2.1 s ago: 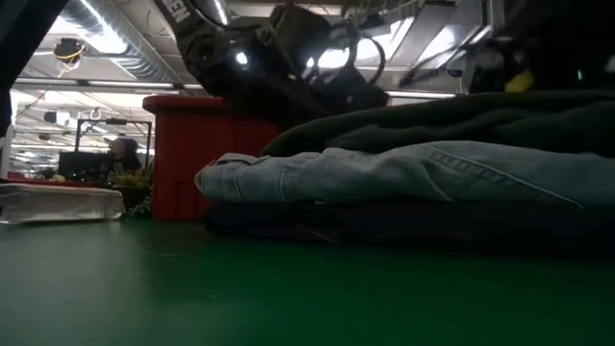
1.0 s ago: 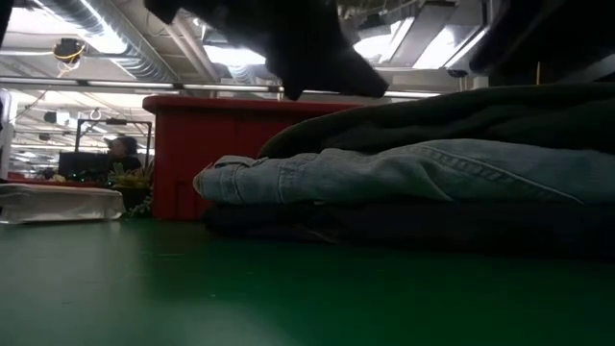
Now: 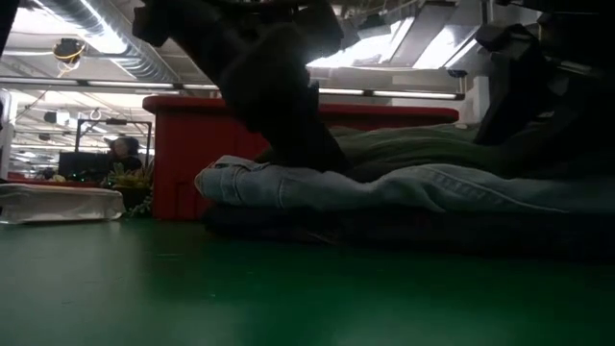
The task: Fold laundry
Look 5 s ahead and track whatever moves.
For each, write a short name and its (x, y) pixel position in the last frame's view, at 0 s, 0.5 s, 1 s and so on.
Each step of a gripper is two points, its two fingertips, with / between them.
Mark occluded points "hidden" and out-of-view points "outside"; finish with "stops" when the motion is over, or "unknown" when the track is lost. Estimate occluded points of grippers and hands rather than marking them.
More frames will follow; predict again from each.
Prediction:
folded dark green garment: (452, 152) (459, 136) (467, 125) (462, 131) stops
left gripper: (350, 173)/(306, 169) (357, 70)/(278, 83) (334, 3)/(264, 24) outside outside outside outside outside outside outside outside
right gripper: (473, 148)/(504, 173) (480, 102)/(508, 117) (466, 75)/(496, 88) (436, 27)/(455, 34) (453, 18)/(479, 9) outside (352, 111)/(373, 119) (345, 117)/(368, 124) (341, 129)/(365, 135) (341, 147)/(364, 153) (344, 165)/(361, 169)

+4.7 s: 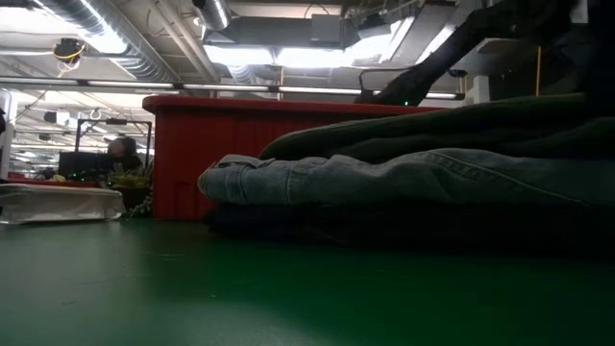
khaki shorts: hidden hidden hidden hidden hidden (340, 79) (346, 71) (354, 62) (354, 62) (352, 65) (348, 65)
left gripper: outside outside outside outside outside outside outside (300, 5)/(260, 12) (312, 20)/(270, 25) (327, 38)/(283, 40) (311, 45)/(288, 47)
right gripper: (341, 159)/(363, 163) (346, 171)/(359, 173) (349, 167)/(354, 169) (343, 143)/(349, 145) (339, 110)/(345, 111) (343, 45)/(349, 48) (348, 26)/(354, 29) (353, 20)/(359, 22) (352, 22)/(359, 24) (350, 25)/(357, 27) (339, 24)/(347, 26)

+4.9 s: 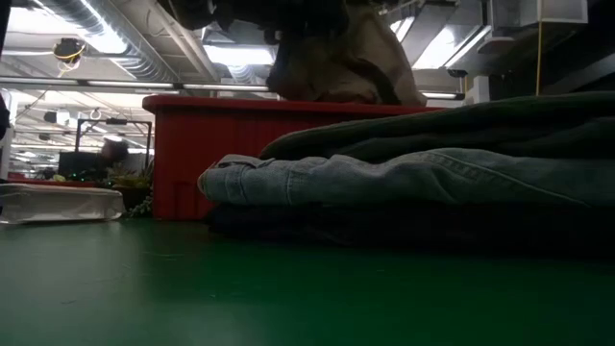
khaki shorts: (348, 65) (346, 65) (343, 60) (336, 56) (319, 56) (304, 56) (300, 56) (299, 56) (297, 56) (297, 55) (302, 53)
right gripper: (340, 25)/(347, 27) (335, 22)/(346, 22) outside outside (352, 19)/(371, 21) (346, 17)/(364, 21) (346, 30)/(361, 45) (353, 57)/(367, 73) (360, 85)/(374, 95) (367, 99)/(377, 104) (372, 81)/(379, 84)

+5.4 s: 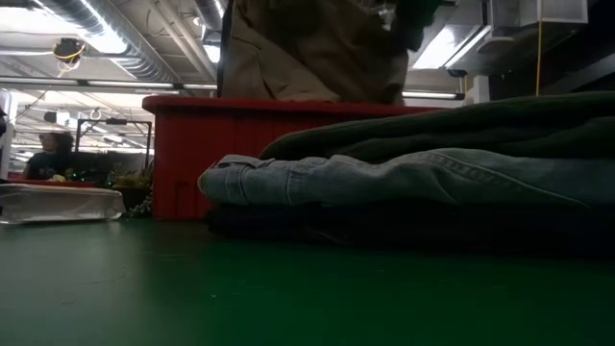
khaki shorts: (311, 52) (319, 52) (313, 46) (288, 44) (298, 51) (304, 50) (308, 49) (310, 47) (307, 50) (288, 72) (288, 92)
right gripper: (382, 50)/(389, 53) (399, 12)/(406, 13) outside outside outside outside outside outside outside outside outside

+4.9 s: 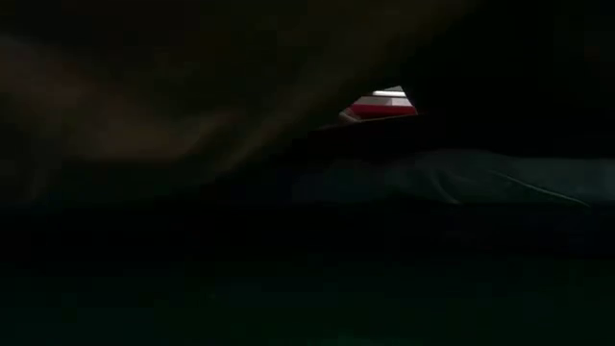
khaki shorts: (288, 91) (288, 96) (341, 204) (341, 204) (341, 204) (341, 204) (341, 204) (341, 204) (341, 204) (341, 200) (337, 190)
right gripper: outside outside outside outside outside (507, 23)/(533, 26) (501, 82)/(528, 90) (478, 81)/(500, 87) (459, 80)/(476, 84) (454, 70)/(463, 74) (455, 54)/(462, 57)

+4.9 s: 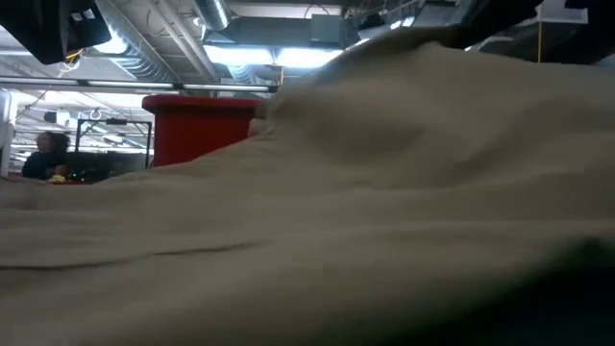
khaki shorts: (338, 185) (334, 211) stops
right gripper: (450, 42)/(456, 46) (476, 100)/(484, 103) (486, 103)/(509, 105) (497, 99)/(525, 101) (470, 70)/(493, 74) (396, 61)/(409, 66) (355, 88)/(366, 92) (366, 100)/(376, 103) (396, 95)/(404, 97) (444, 86)/(451, 87) (451, 92)/(461, 93)

